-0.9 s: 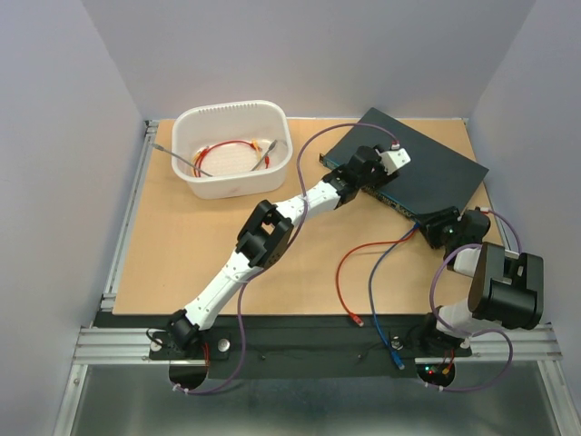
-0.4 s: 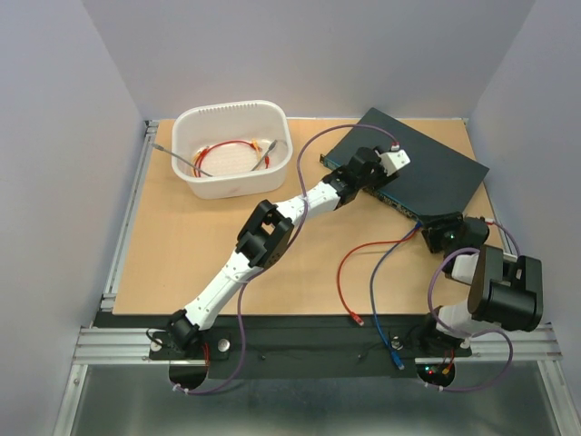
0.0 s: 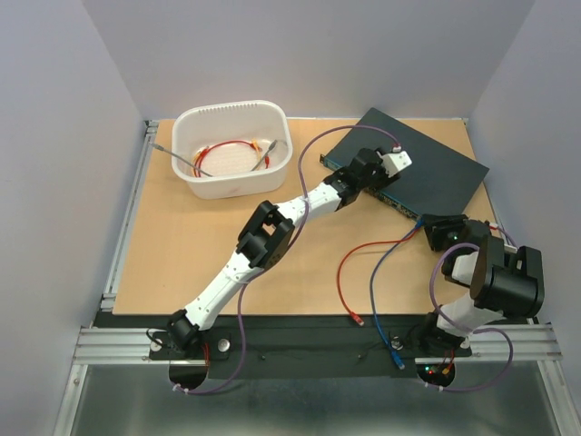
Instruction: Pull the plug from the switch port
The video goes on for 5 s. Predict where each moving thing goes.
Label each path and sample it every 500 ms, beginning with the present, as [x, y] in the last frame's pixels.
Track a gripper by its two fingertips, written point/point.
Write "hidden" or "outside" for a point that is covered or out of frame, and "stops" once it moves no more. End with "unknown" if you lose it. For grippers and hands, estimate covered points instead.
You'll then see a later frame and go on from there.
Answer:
blue network cable: [384, 292] [384, 292] [384, 292] [384, 292] [383, 295] [378, 299] [376, 299] [382, 286] [386, 277] [379, 261] [354, 194]
robot's left gripper: [378, 163]/[386, 177] [379, 164]/[387, 178] [378, 166]/[386, 180] [379, 167]/[387, 180] [390, 177]/[396, 194] [393, 192]/[394, 214] [390, 191]/[393, 213] [405, 191]/[407, 218] [406, 197]/[410, 222] [405, 218]/[405, 218] [363, 134]/[363, 134]
robot's right gripper: [425, 215]/[426, 225] [423, 222]/[423, 232] [422, 220]/[422, 226] [421, 219]/[421, 223] [417, 223]/[418, 227] [410, 229]/[411, 232] [413, 228]/[413, 228] [421, 212]/[421, 212] [426, 202]/[426, 202] [424, 200]/[425, 203] [420, 201]/[425, 211]

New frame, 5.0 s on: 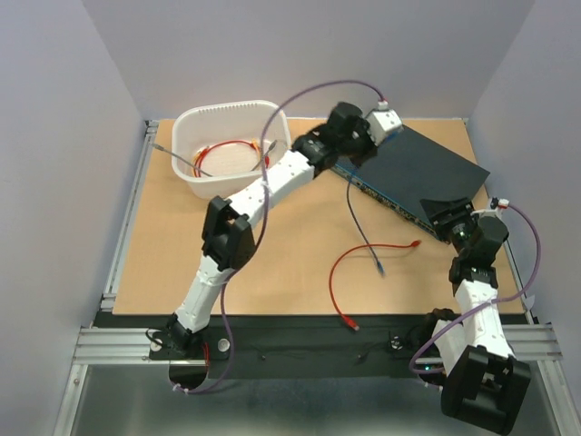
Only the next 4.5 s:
blue network cable: [365, 203] [211, 83] [221, 149] stops
red network cable: [356, 271] [356, 271] [356, 271] [356, 271] [353, 263] [288, 150] [238, 112] [227, 128] [224, 134] [224, 134]
robot's left gripper: [376, 153]/[376, 153] [204, 14]/[204, 14] [225, 132]/[247, 146] [354, 170]/[362, 203] [362, 242]/[363, 246] [334, 144]/[334, 144] [217, 68]/[217, 69] [207, 126]/[231, 143] [163, 125]/[197, 145] [168, 222]/[198, 233]
robot's right gripper: [420, 201]/[425, 210] [417, 209]/[422, 218] [416, 209]/[422, 219] [415, 211]/[422, 222] [420, 211]/[428, 223] [421, 214]/[429, 226] [421, 214]/[430, 226] [414, 215]/[425, 230] [425, 206]/[443, 223] [456, 211]/[477, 234]

